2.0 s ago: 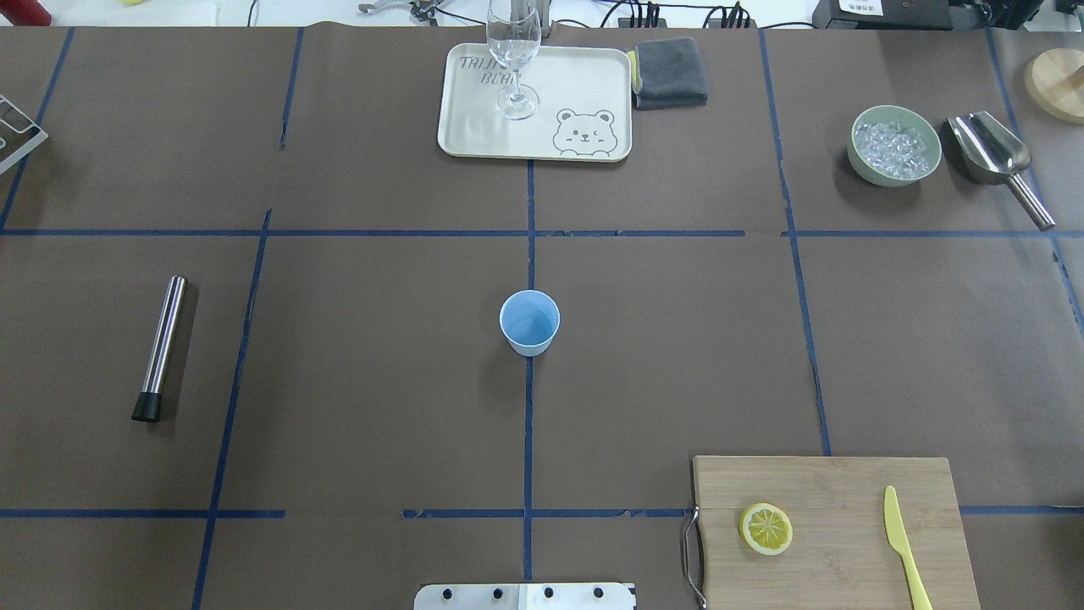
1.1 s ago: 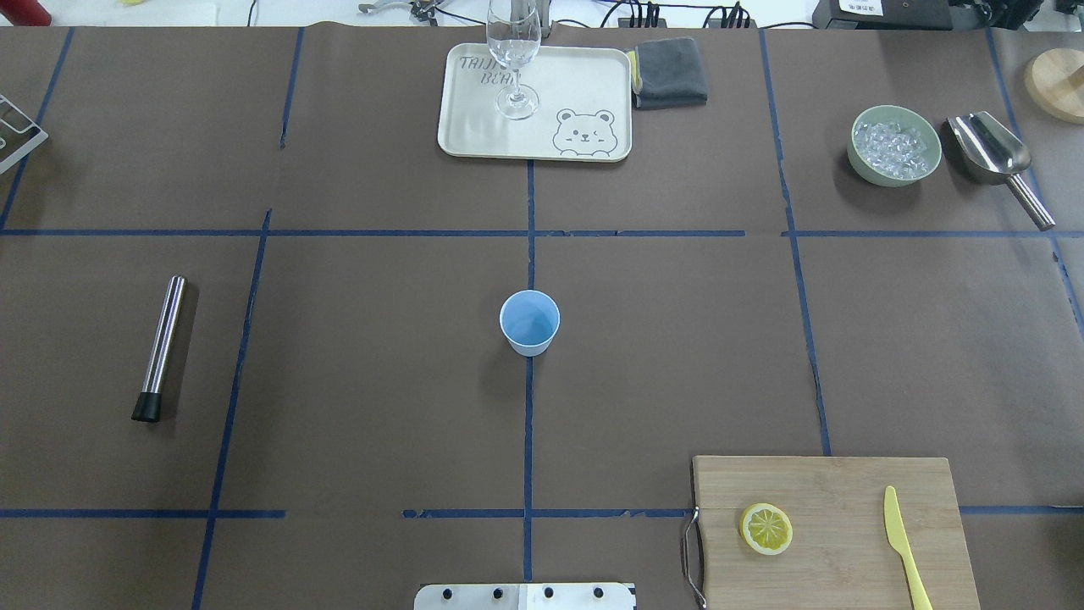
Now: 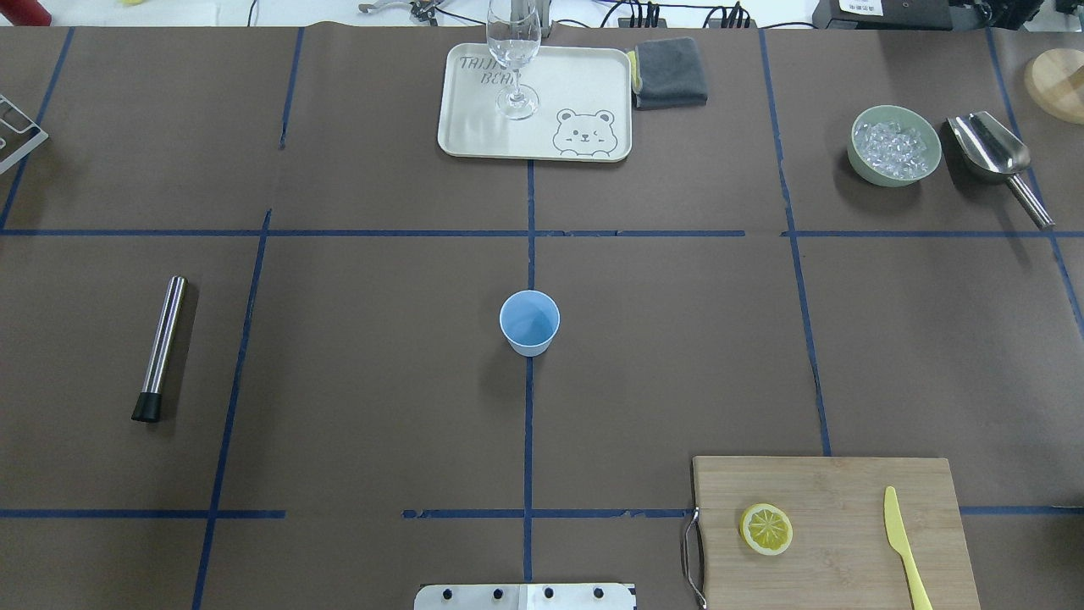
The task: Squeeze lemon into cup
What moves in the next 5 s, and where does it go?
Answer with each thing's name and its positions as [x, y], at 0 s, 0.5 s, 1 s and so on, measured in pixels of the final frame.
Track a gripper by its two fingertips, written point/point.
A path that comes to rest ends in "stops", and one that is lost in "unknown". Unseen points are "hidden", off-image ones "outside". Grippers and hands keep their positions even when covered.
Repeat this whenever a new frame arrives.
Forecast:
robot's right gripper: outside [955, 302]/[1014, 281] [815, 399]/[884, 386] [738, 480]/[810, 473] [707, 501]/[776, 494] [719, 510]/[787, 502] [731, 518]/[799, 509] [729, 530]/[797, 520] [729, 532]/[794, 522] [730, 528]/[792, 519] [736, 527]/[781, 520]

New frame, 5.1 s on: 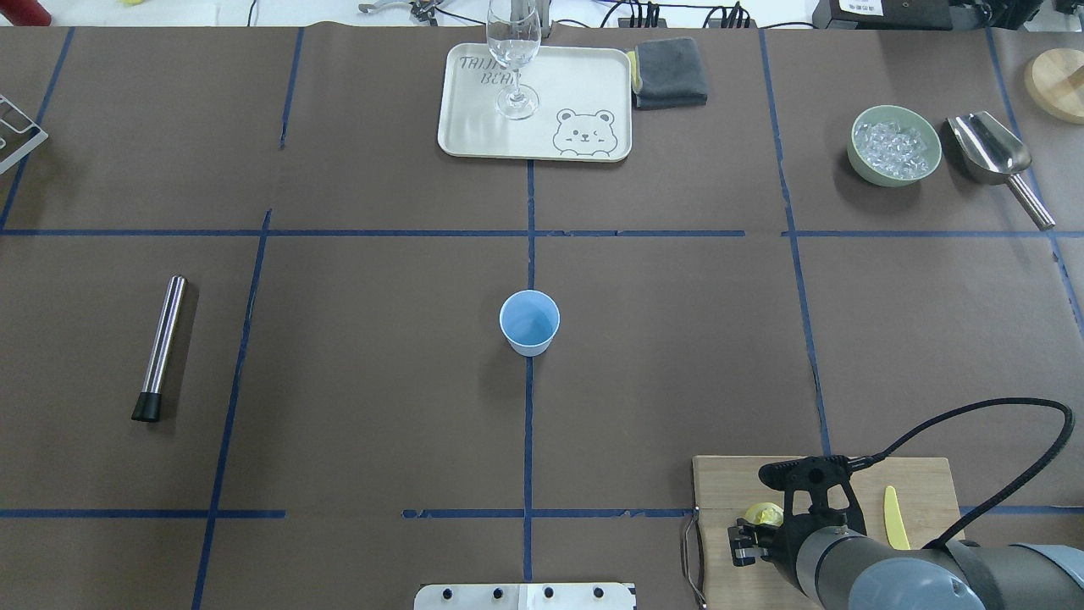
lemon slice: [764, 525] [761, 521] [755, 515] hidden hidden hidden hidden [530, 330] stops
robot's right gripper: [737, 526]/[779, 520] [736, 523]/[765, 519] [727, 519]/[748, 516] [669, 498]/[693, 496] [573, 401]/[598, 403] [517, 329]/[540, 331] [514, 309]/[537, 310] [503, 308]/[547, 309] [495, 302]/[565, 304] [596, 255]/[667, 247] [807, 184]/[872, 161]

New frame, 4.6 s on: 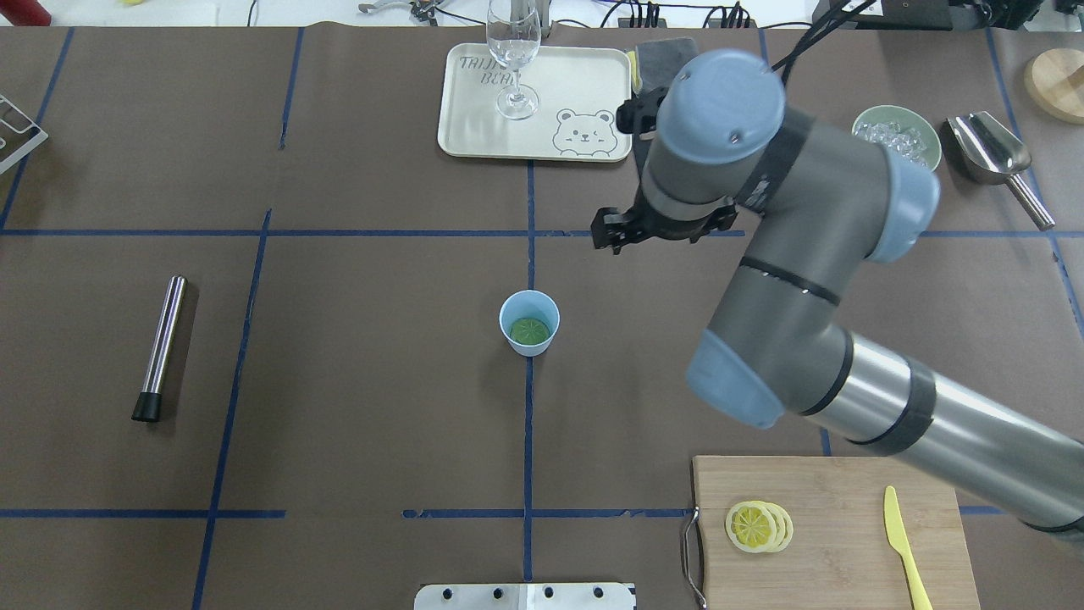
robot's left gripper: outside outside outside outside outside [54, 223]/[108, 228] [128, 255]/[167, 255] [152, 281]/[190, 283] [157, 289]/[195, 292] [156, 293]/[195, 295] [164, 296]/[193, 298]
robot's right gripper: [620, 244]/[690, 232] [844, 179]/[909, 155] outside outside outside outside stops

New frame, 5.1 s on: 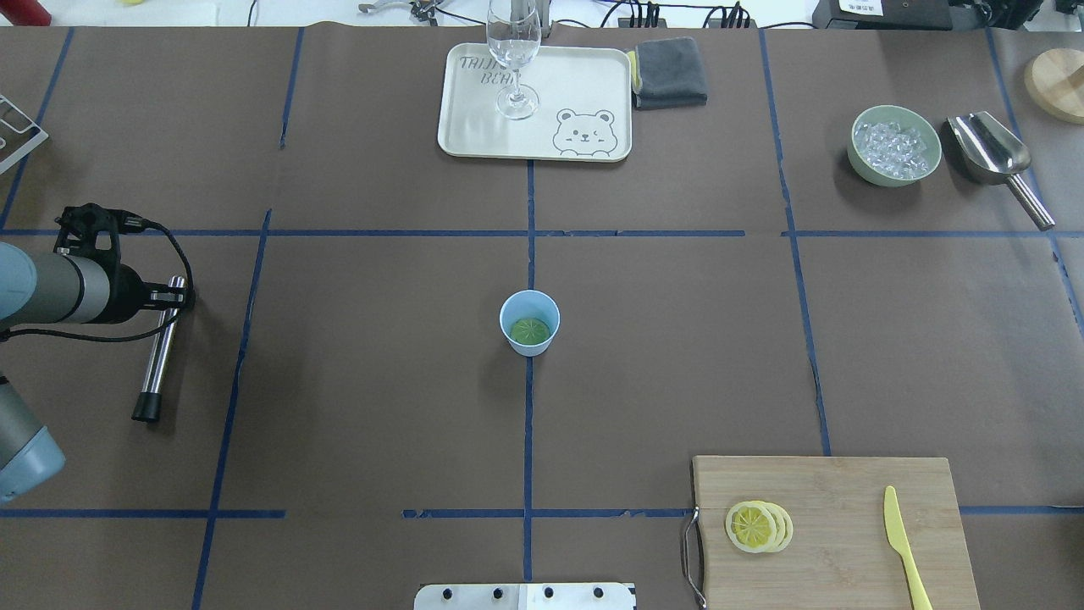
steel muddler with black tip: [161, 349] [165, 349] [184, 328] [241, 279] [356, 226] [483, 211] [533, 223] [563, 251] [573, 266] stops
robot's left gripper: [166, 297]/[194, 300] [175, 297]/[200, 300] [192, 289]/[209, 291] [270, 218]/[285, 228] [371, 159]/[385, 172] [517, 151]/[532, 170] [567, 163]/[579, 184] [603, 207]/[615, 228] [596, 228]/[609, 247] [583, 261]/[595, 280] [590, 235]/[603, 254]

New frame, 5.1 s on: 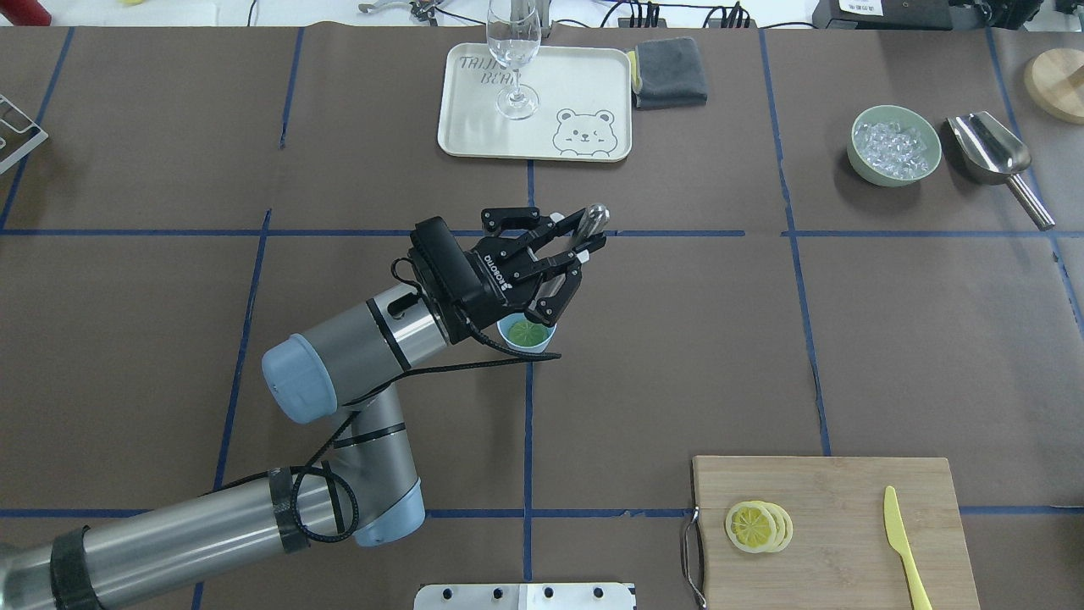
steel muddler with black tip: [569, 266] [582, 238] [532, 251] [375, 292] [286, 320] [208, 345] [169, 344] [158, 322] [154, 308] [163, 310] [163, 310]
robot's left gripper: [592, 216]/[606, 236] [616, 175]/[632, 195] [571, 189]/[588, 206] [416, 229]/[432, 241] [319, 284]/[338, 289] [233, 302]/[251, 306] [177, 288]/[196, 292] [157, 266]/[176, 269] [164, 256]/[187, 259] [100, 202]/[162, 224] outside

